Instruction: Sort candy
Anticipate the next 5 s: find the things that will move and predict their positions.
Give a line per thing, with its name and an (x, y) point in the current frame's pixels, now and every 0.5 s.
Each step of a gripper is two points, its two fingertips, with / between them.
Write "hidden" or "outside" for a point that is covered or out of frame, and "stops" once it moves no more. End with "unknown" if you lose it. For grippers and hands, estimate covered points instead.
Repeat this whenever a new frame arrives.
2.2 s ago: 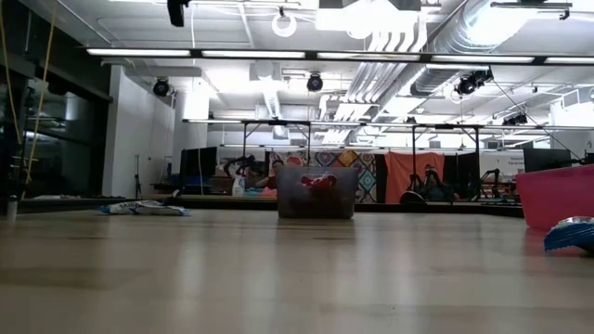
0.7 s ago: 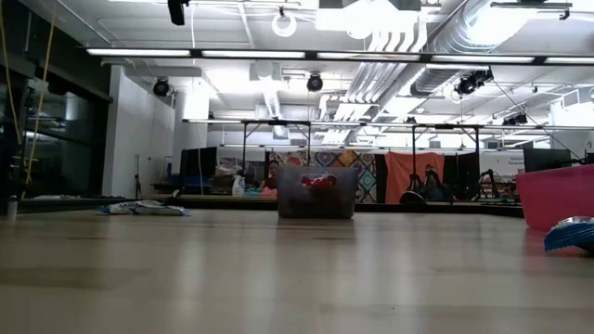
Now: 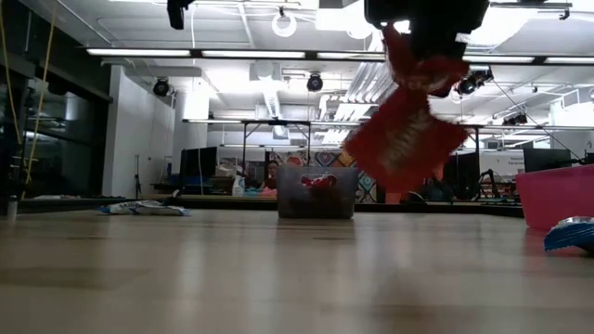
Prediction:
small red candy packet: (422, 65) (333, 196) (320, 215) (320, 226) (344, 141) hidden hidden hidden (313, 148) (315, 150) (319, 145)
red Skittles packet: (406, 141) (468, 232) (473, 243) stops
robot's left gripper: outside outside outside (237, 8)/outside (238, 9)/outside (238, 8)/outside (255, 10)/outside outside outside (254, 1)/outside (253, 7)/outside
robot's right gripper: (413, 56)/(411, 75) (411, 26)/(404, 66) (337, 125)/(332, 143) (324, 228)/(312, 224) (337, 146)/(336, 146) (350, 10)/(350, 11) outside (323, 15)/(323, 15) (319, 132)/(319, 132) (316, 142)/(318, 143) (322, 151)/(332, 159)

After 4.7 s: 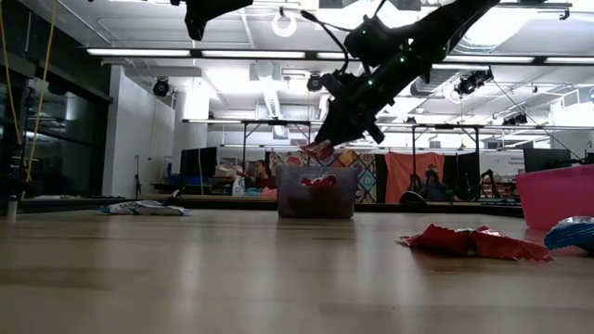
small red candy packet: (316, 150) (320, 142) (324, 134) (323, 149) (320, 170) (318, 183) stops
red Skittles packet: (473, 243) (473, 243) (473, 243) (473, 243) (473, 243) (473, 243) (473, 243) (468, 232) (454, 205) (441, 168) (413, 97)
robot's left gripper: (254, 1)/outside (253, 9)/outside (253, 9)/outside (253, 11)/outside (252, 11)/outside (252, 19)/outside (252, 19)/outside (251, 21)/outside (249, 30)/(252, 10) stops
robot's right gripper: (315, 141)/(320, 146) (315, 130)/(325, 141) (321, 125)/(333, 139) (322, 121)/(336, 136) (317, 43)/(323, 64) outside outside (492, 125)/(448, 146) (481, 264)/(450, 251) (438, 163)/(437, 163) (424, 105)/(424, 105)

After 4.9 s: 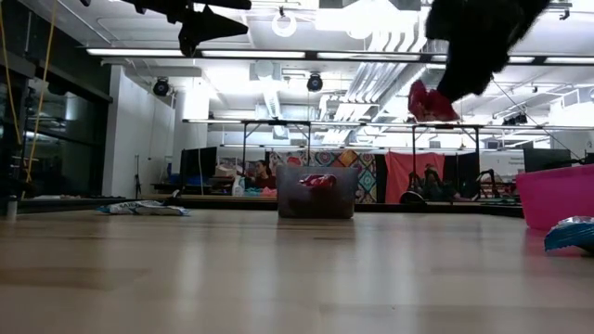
red Skittles packet: (431, 104) (344, 69) (313, 70) (309, 102) (313, 141) (316, 181) stops
blue and white snack bar: (162, 209) (162, 209) (162, 209) (162, 209) (162, 209) (162, 209) (162, 209) (162, 209) (171, 206) (209, 145) (259, 56)
robot's left gripper: (249, 31)/(252, 10) (250, 27)/(253, 6) (251, 21)/outside (251, 22)/outside (251, 22)/outside (251, 23)/outside (185, 112)/(197, 106) (169, 184)/(175, 184) (170, 213)/(171, 216) (199, 182)/(200, 181) outside
robot's right gripper: (429, 109)/(429, 109) (344, 73)/(344, 73) (303, 72)/(303, 72) (311, 111)/(314, 114) (305, 117)/(320, 134) (353, 8)/(354, 45) (354, 3)/(356, 40) (353, 4)/(357, 41) (352, 8)/(357, 43) (352, 8)/(357, 43) outside/(329, 20)

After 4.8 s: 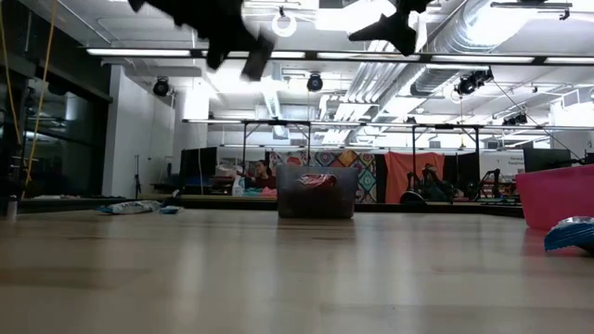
blue and white snack bar: (259, 56) hidden hidden hidden hidden (575, 122) hidden hidden hidden hidden hidden
robot's left gripper: (264, 63)/(264, 62) outside outside outside (252, 1)/outside (240, 55)/(244, 38) (241, 53)/(245, 34) (241, 53)/(245, 34) (246, 38)/(248, 18) outside outside
robot's right gripper: outside/(351, 38) outside/(302, 0) outside/(292, 6) outside outside (587, 86)/(587, 87) outside outside outside outside outside

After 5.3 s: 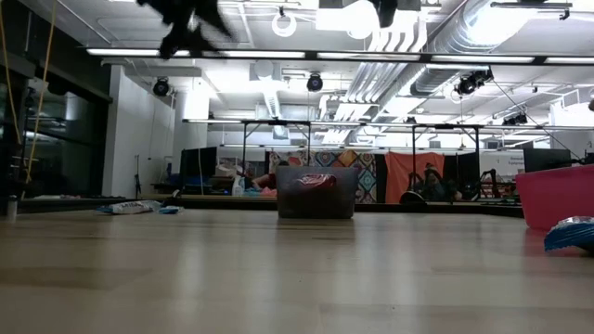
blue and white snack bar: (122, 209) (122, 209) (121, 209) (146, 178) (209, 100) (271, 22) (285, 5) (286, 5) (286, 6) (329, 3) (501, 89)
robot's left gripper: (233, 53)/(241, 40) (134, 167)/(146, 169) (113, 206)/(126, 209) (121, 198)/(122, 198) (221, 38)/(221, 38) (280, 7)/(280, 7) (286, 2)/(286, 2) (287, 1)/(287, 1) (287, 6)/(287, 5) (218, 54)/(220, 47) (220, 58)/(226, 45)
robot's right gripper: outside outside outside outside outside outside outside outside outside outside (473, 76)/(473, 76)

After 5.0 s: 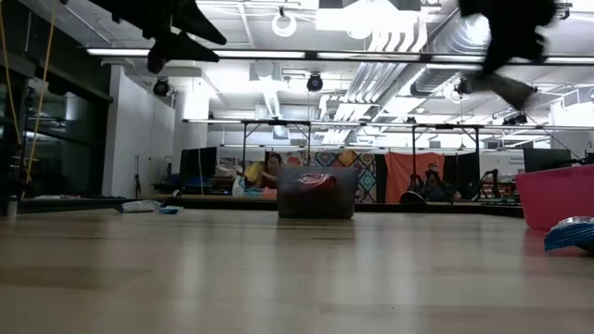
blue and white snack bar: (501, 89) (587, 144) hidden hidden hidden hidden hidden hidden hidden hidden hidden
small blue and white candy: (171, 210) (171, 210) (171, 210) (171, 210) (171, 210) (173, 207) (175, 205) (203, 157) (237, 97) hidden hidden
robot's left gripper: (220, 58)/(226, 45) (228, 45)/(232, 29) (228, 46)/(232, 30) (228, 45)/(232, 30) (236, 14)/outside (197, 126)/(209, 124) (167, 205)/(182, 205) (179, 211)/(185, 211) (229, 105)/(229, 105) outside outside
robot's right gripper: (473, 76)/(473, 76) (592, 135)/(592, 135) outside outside/(428, 31) outside outside/(343, 10) outside/(346, 24) outside/(345, 24) outside/(343, 17) outside outside

